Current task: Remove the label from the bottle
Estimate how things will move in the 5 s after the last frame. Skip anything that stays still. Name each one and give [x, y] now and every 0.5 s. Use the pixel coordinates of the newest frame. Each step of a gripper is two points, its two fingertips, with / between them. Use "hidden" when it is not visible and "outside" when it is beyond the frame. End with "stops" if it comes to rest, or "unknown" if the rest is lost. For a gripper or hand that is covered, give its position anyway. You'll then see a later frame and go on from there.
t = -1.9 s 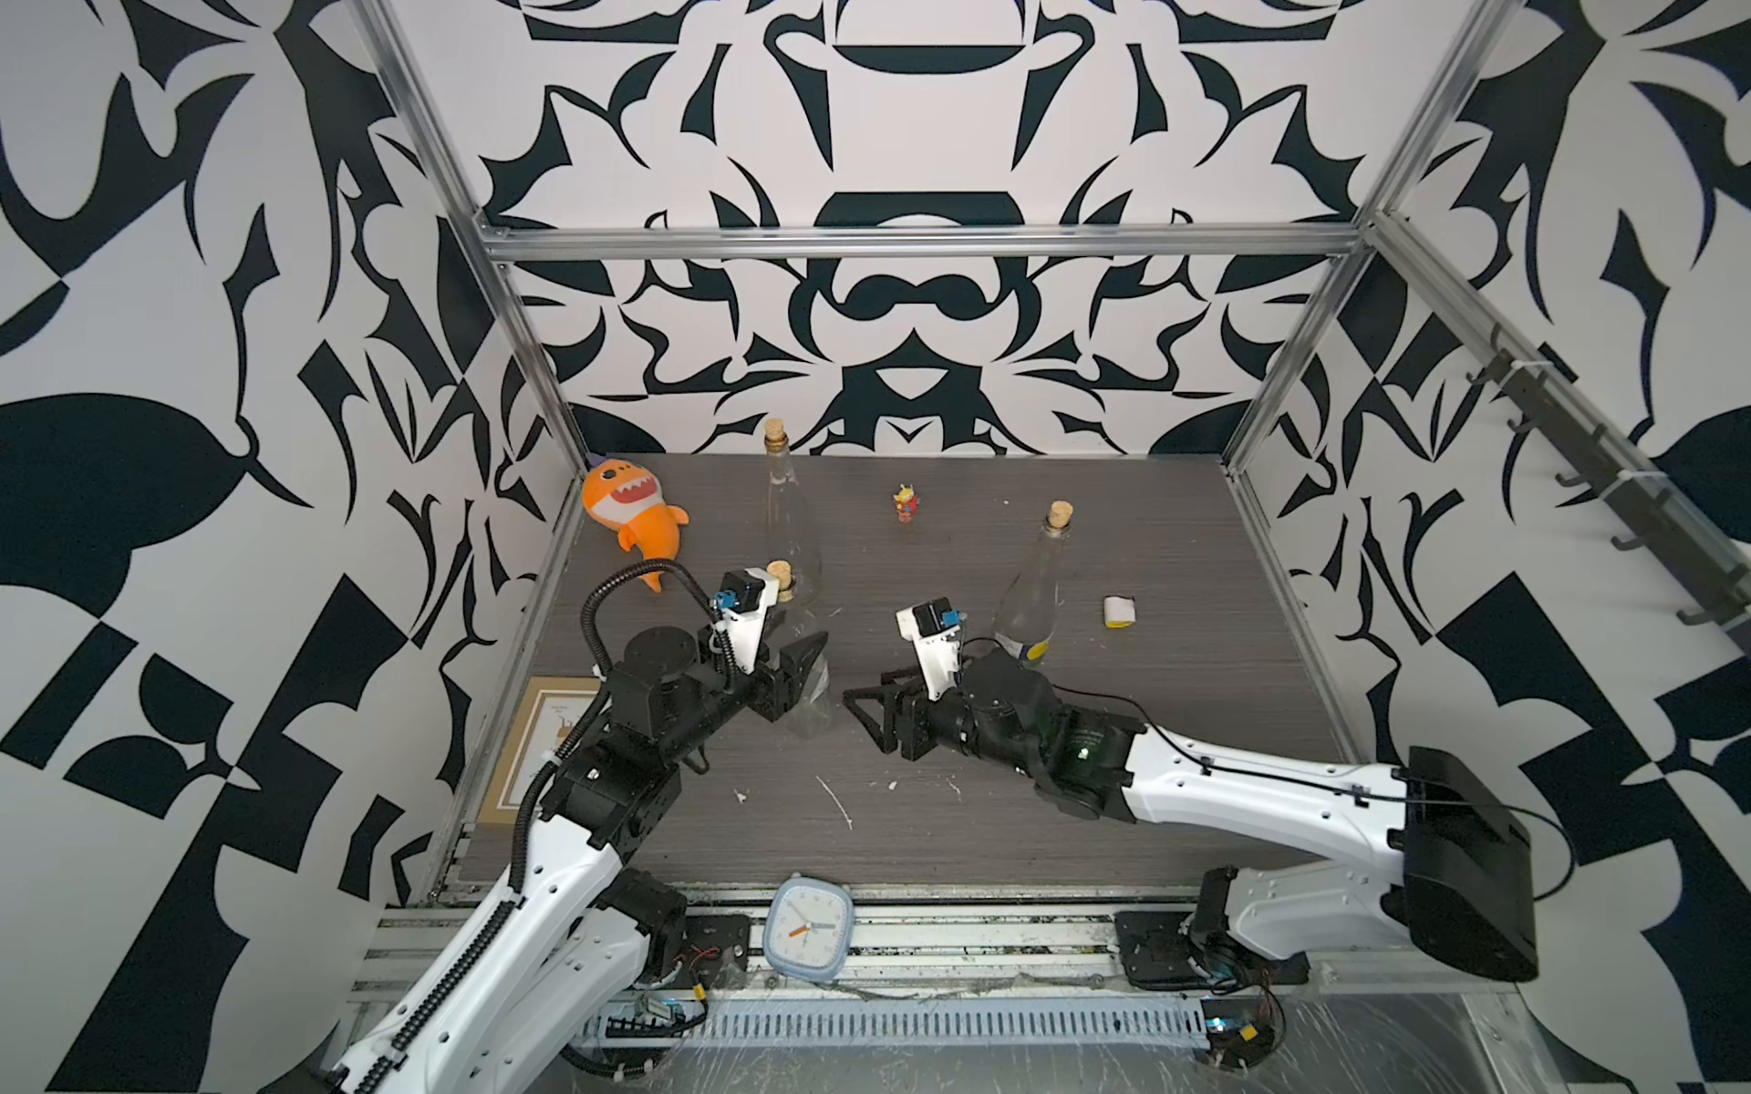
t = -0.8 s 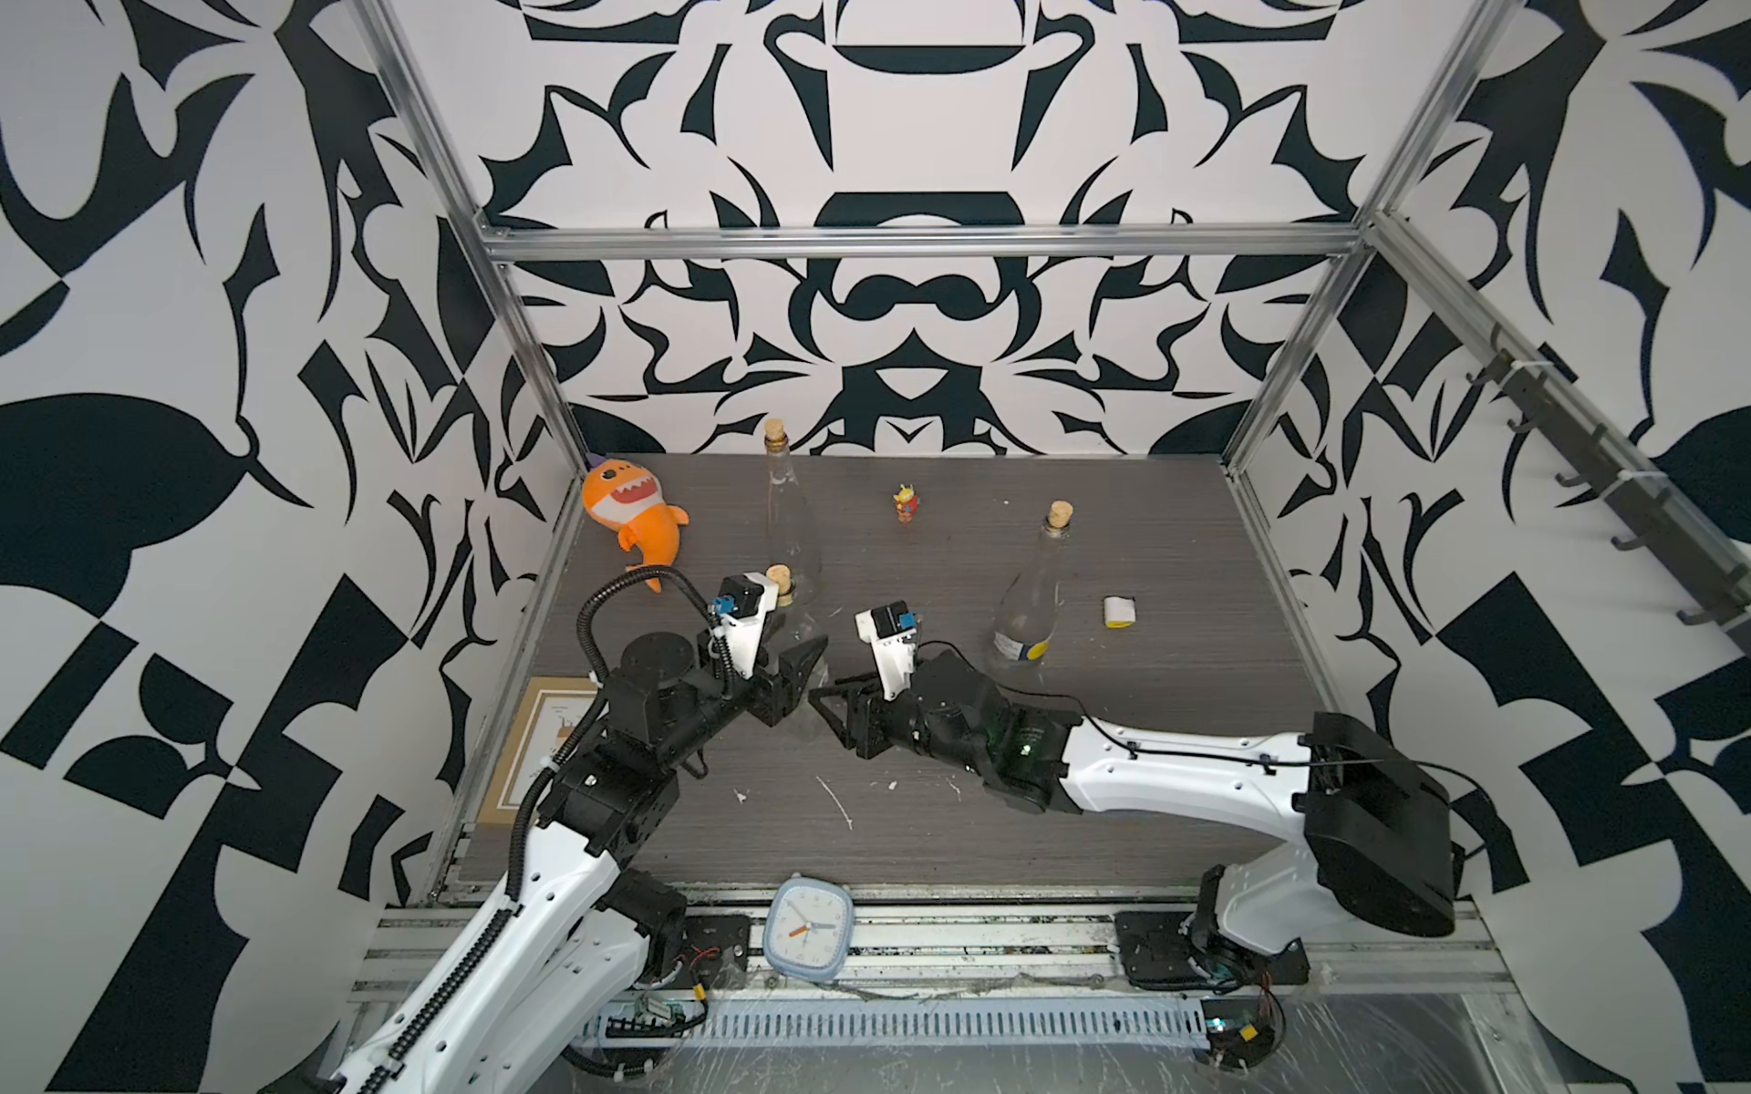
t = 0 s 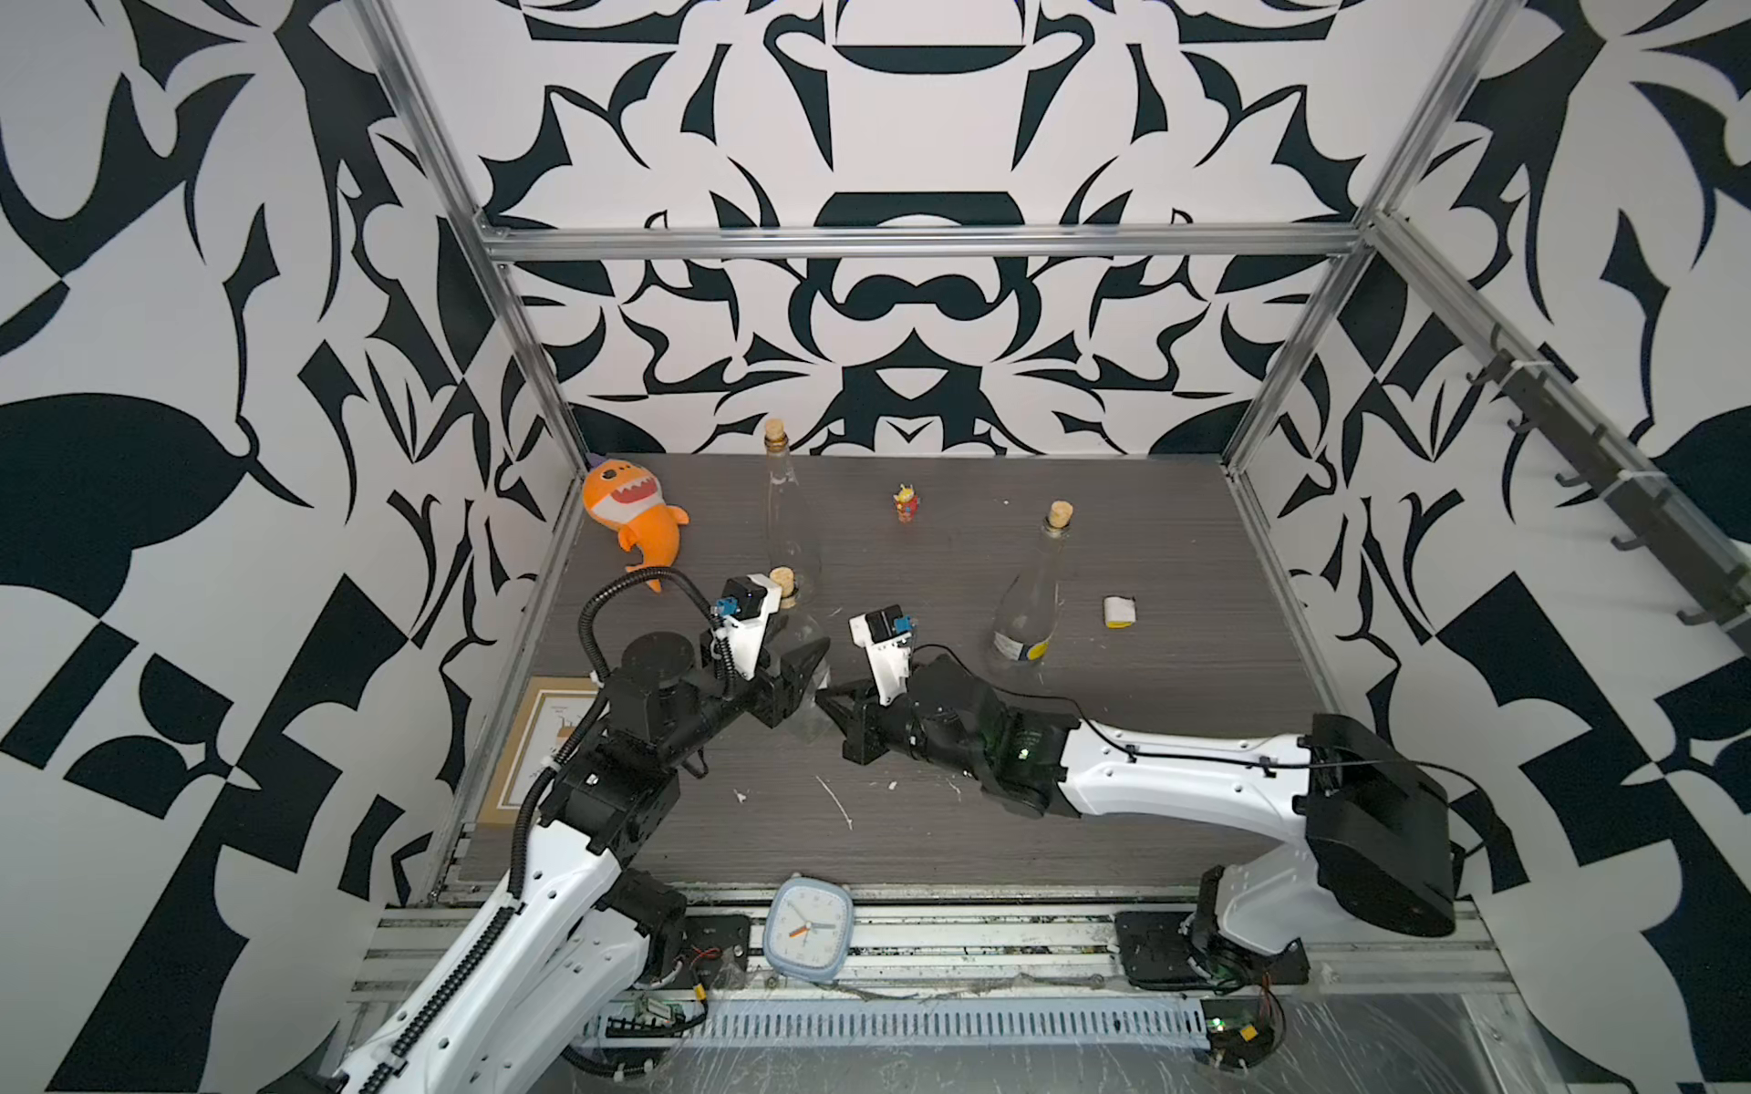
clear glass bottle with cork: [804, 667] [817, 669] [828, 674] [846, 683] [868, 699] [872, 710] [875, 721] stops
white and yellow label: [821, 678] [842, 689] [864, 696] [882, 711] [903, 731] [904, 739] stops
left gripper: [829, 640]/[799, 624] [844, 644]/[818, 626] [856, 652]/[832, 630] [873, 665]/[857, 642] [895, 686]/[879, 656] [900, 699]/[885, 673] [905, 713]/[892, 691] [898, 698]/[873, 676] [889, 681]/[854, 659] [878, 633]/[838, 628] [913, 688]/[846, 682]
right gripper: [815, 692]/[818, 697] [846, 696]/[848, 702] [875, 699]/[877, 704] [890, 711]/[893, 717] [914, 731]/[916, 736] stops

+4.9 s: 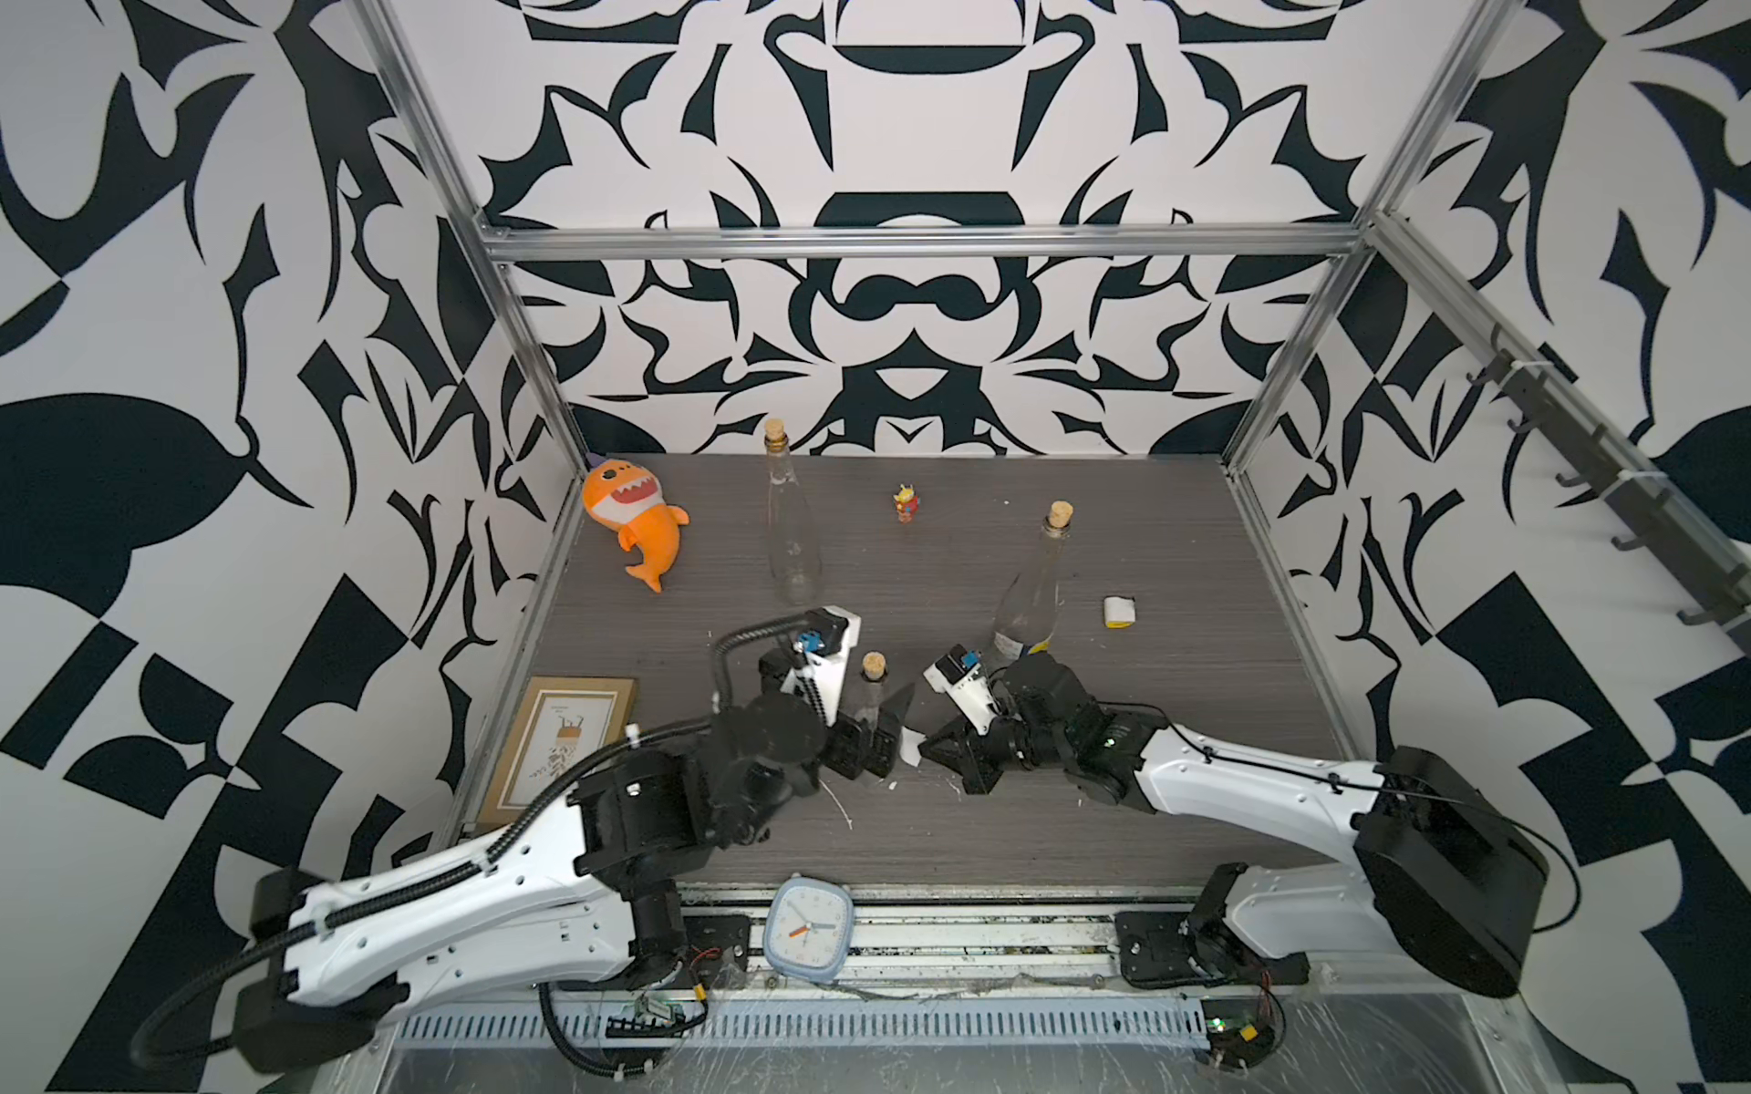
left gripper: [914, 686]/[851, 681] [910, 700]/[812, 689] [899, 693]/[788, 694] [895, 695]/[786, 700] [894, 709]/[786, 700] [905, 711]/[813, 691] [916, 700]/[846, 682] [912, 686]/[871, 674] [911, 682]/[878, 671] stops

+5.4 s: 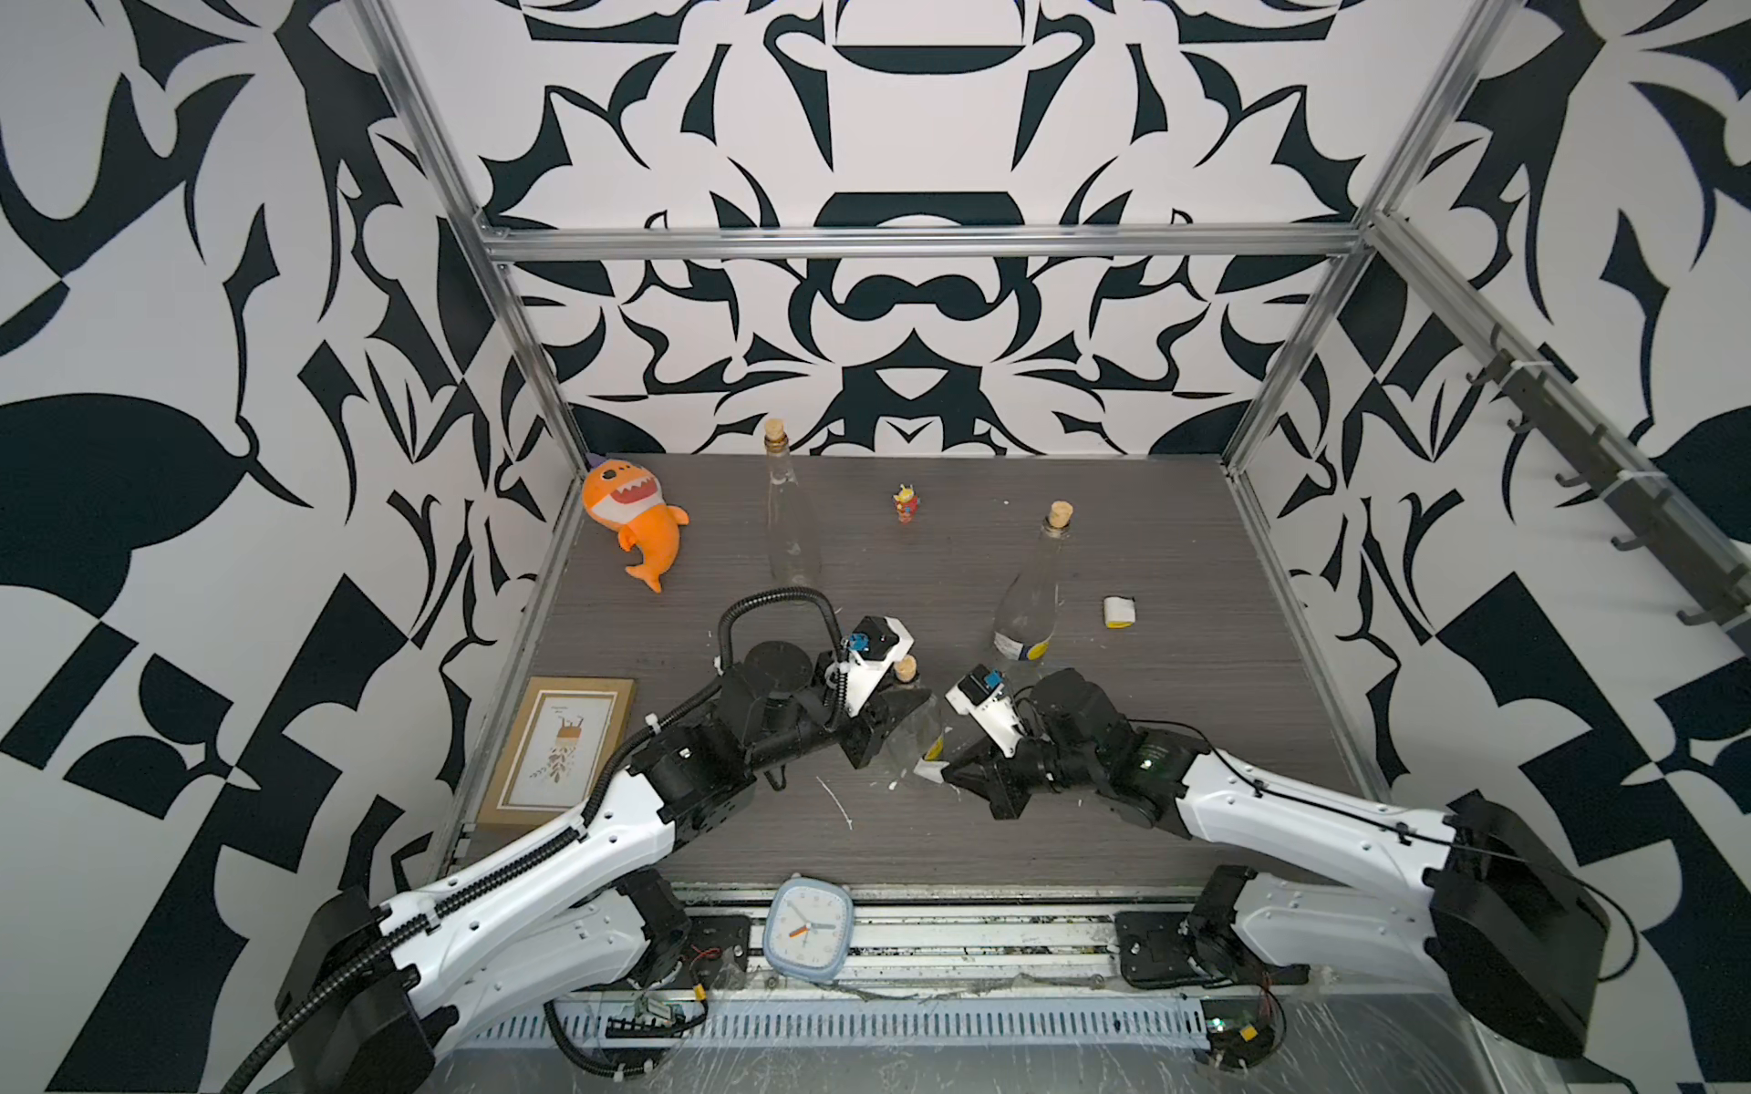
clear glass bottle with cork: [911, 730] [916, 734] [911, 738] [907, 735] [899, 735] [887, 738] stops
white and yellow label: [930, 766] [945, 767] [938, 774] [932, 774] [918, 779] [897, 787] [875, 796] [876, 796] [890, 791] [912, 784] [905, 794]
left gripper: [930, 692]/[903, 676] [941, 699]/[916, 682] [938, 706]/[916, 686] [938, 710]/[907, 673] [928, 707]/[893, 669] [911, 699]/[876, 672] [895, 692]/[859, 676] [898, 671]/[866, 665] [907, 680]/[877, 667] [919, 690]/[892, 673] [918, 693]/[892, 677]
right gripper: [941, 771]/[944, 777] [964, 772]/[967, 780] [958, 777]/[960, 782] [948, 781]/[950, 786] [931, 789]/[934, 795] [910, 801]/[913, 808] [889, 812]/[892, 820] [891, 812]/[894, 820] [913, 800]/[916, 809] [942, 783]/[944, 791] [930, 786]/[931, 797]

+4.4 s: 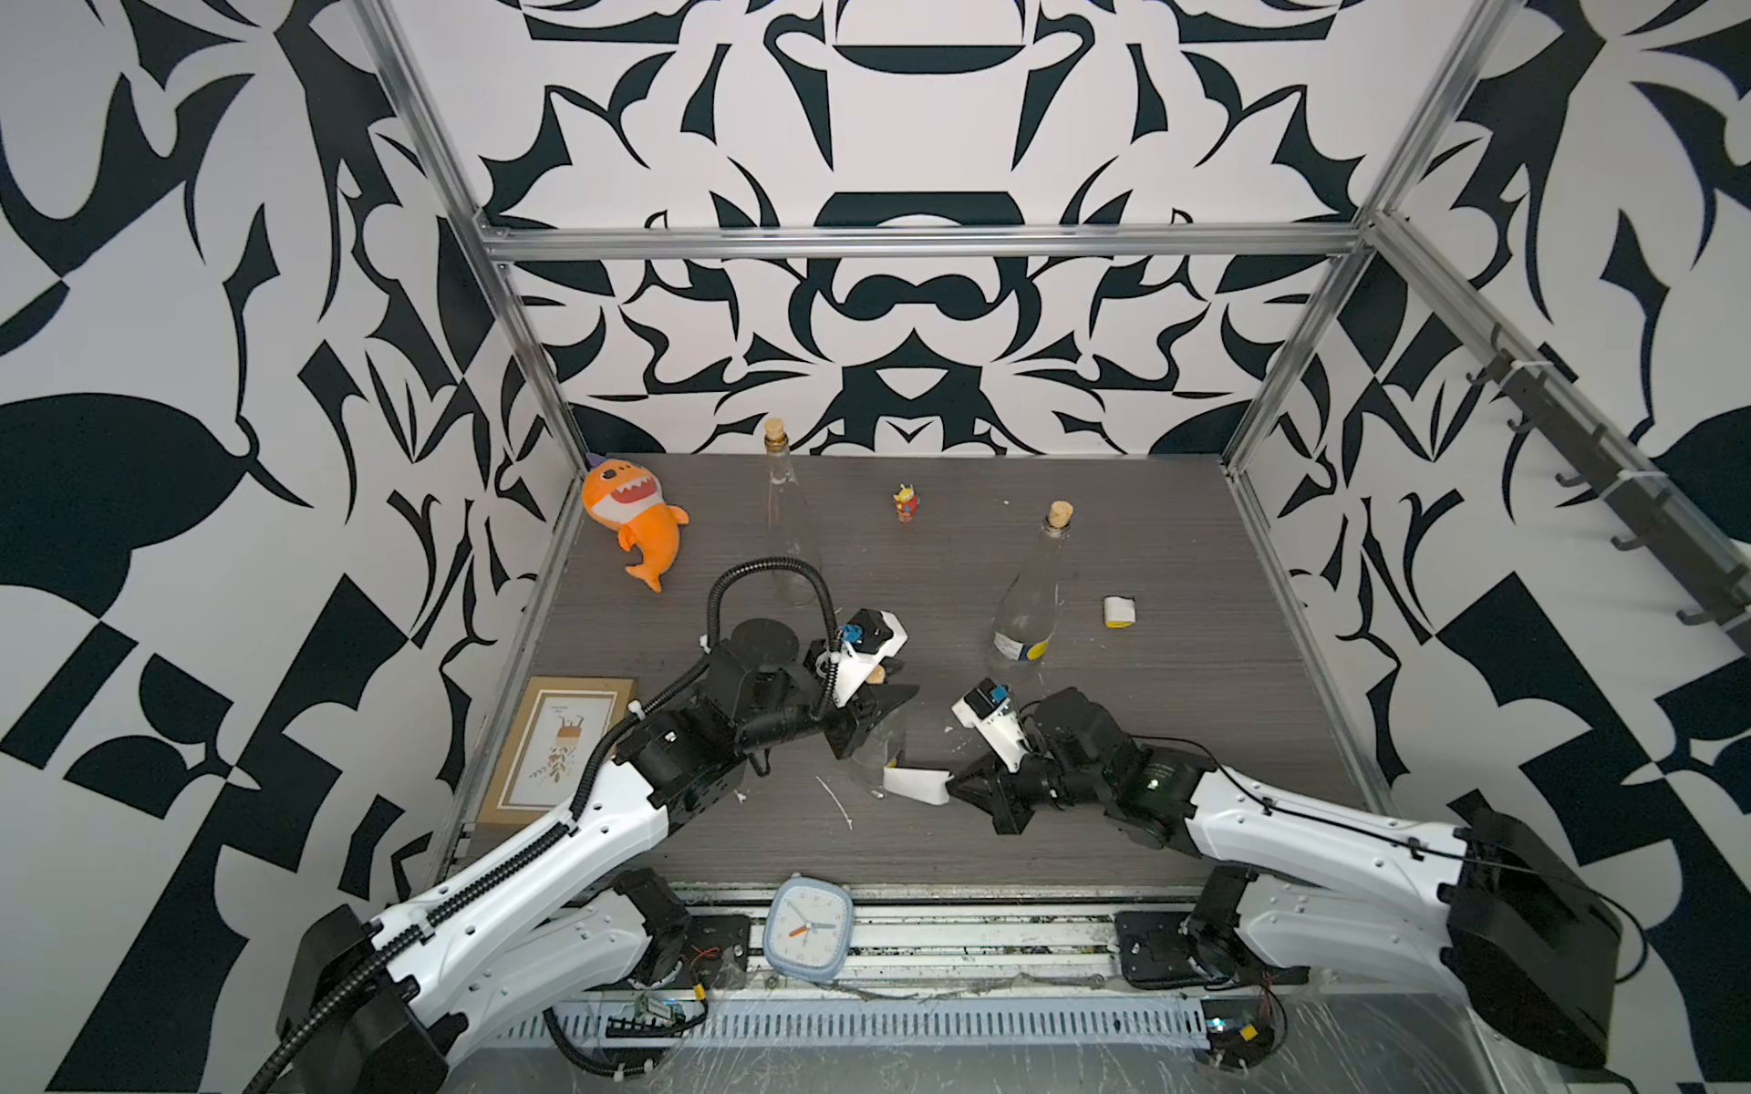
white and yellow label: [914, 782] [906, 792] [899, 801] [892, 809] [885, 814] stops
right gripper: [944, 782]/[947, 790] [932, 785]/[934, 796] [921, 789]/[921, 801] [907, 793]/[908, 808] [890, 800]/[892, 816] [893, 805]/[896, 827] [899, 813]/[901, 840] [891, 829]/[894, 852] [886, 830]/[888, 847] stops

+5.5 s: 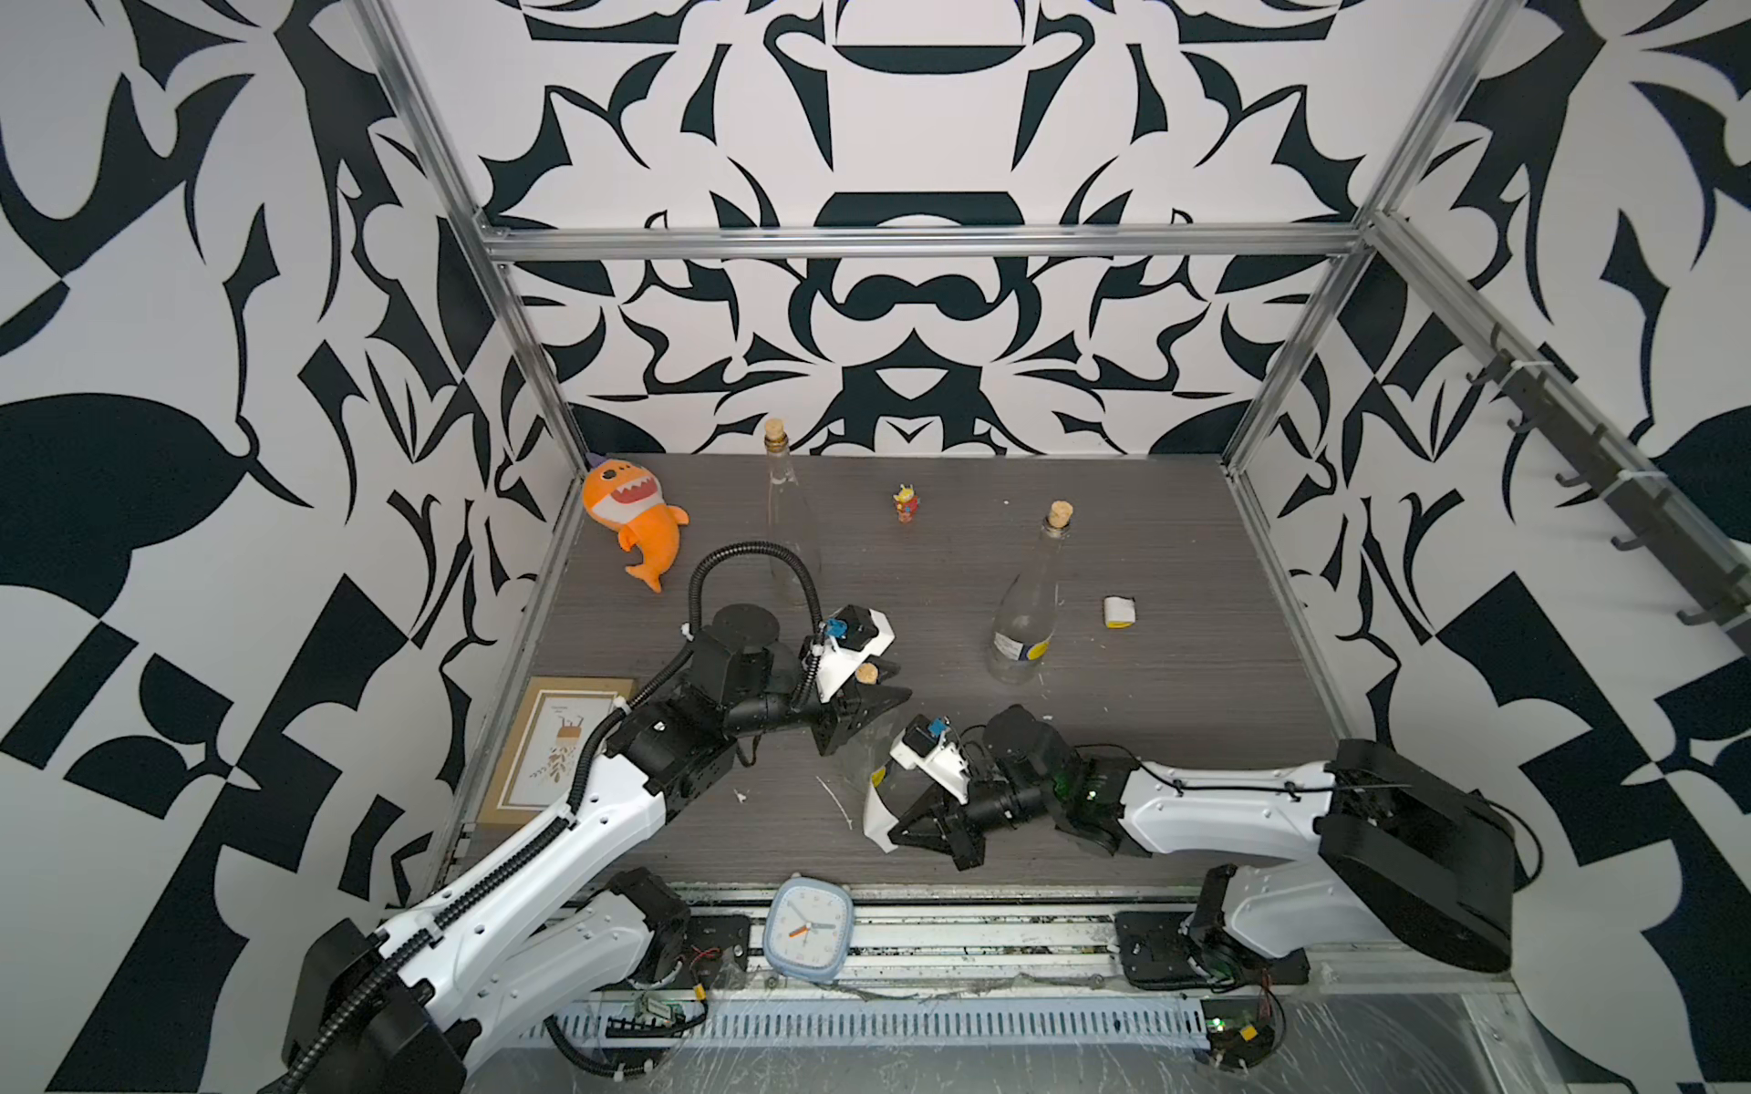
white and yellow label: [878, 815] [903, 801] [925, 793] [982, 770] [1064, 736] hidden hidden [1160, 659] hidden [1166, 651] [1168, 651]
right gripper: [886, 831]/[889, 840] [925, 815]/[928, 823] [955, 796]/[958, 804] [1000, 771]/[1003, 782] [1061, 730]/[1064, 749] [1119, 678]/[1124, 686] [1144, 645]/[1149, 654] [1135, 647]/[1147, 658] [1124, 641]/[1149, 662] [1126, 625]/[1149, 647] [1135, 593]/[1152, 613]

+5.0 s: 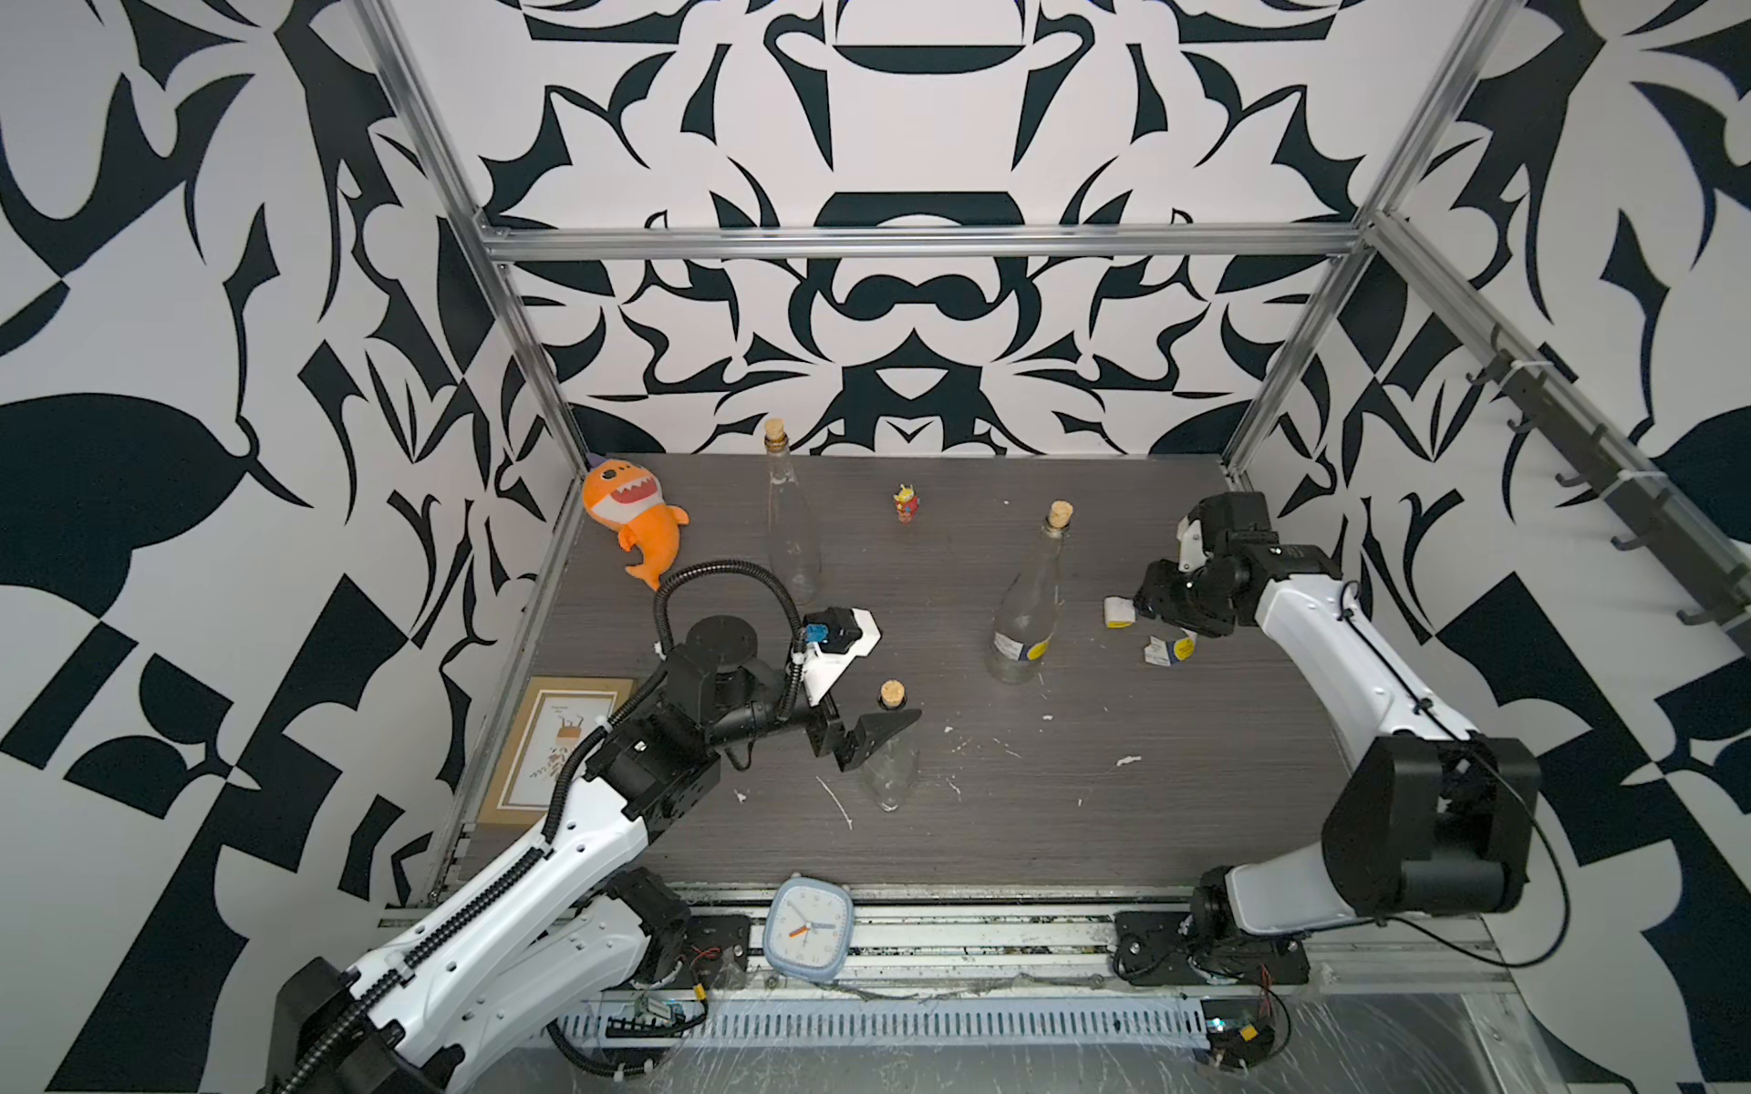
clear glass bottle with cork: [892, 752] [886, 749] [873, 730] [815, 673] [766, 626] stops
left gripper: [922, 714]/[865, 676] [922, 697]/[892, 656] [906, 673]/[886, 651] [854, 613]/[826, 602] [793, 561]/[766, 555] [774, 544]/[747, 544] [800, 547]/[744, 543] [790, 548]/[740, 542] [786, 563]/[732, 556] [824, 609]/[764, 569] [840, 629]/[783, 574]
right gripper: [1135, 593]/[1152, 613] [1105, 593]/[1122, 615] [1078, 596]/[1097, 615] [1061, 604]/[1078, 618] [1053, 607]/[1059, 624] [1059, 610]/[1059, 629] [1062, 609]/[1069, 623] [1060, 602]/[1071, 618] [1038, 577]/[1053, 599] [1022, 548]/[1042, 572] [1015, 528]/[1037, 555]

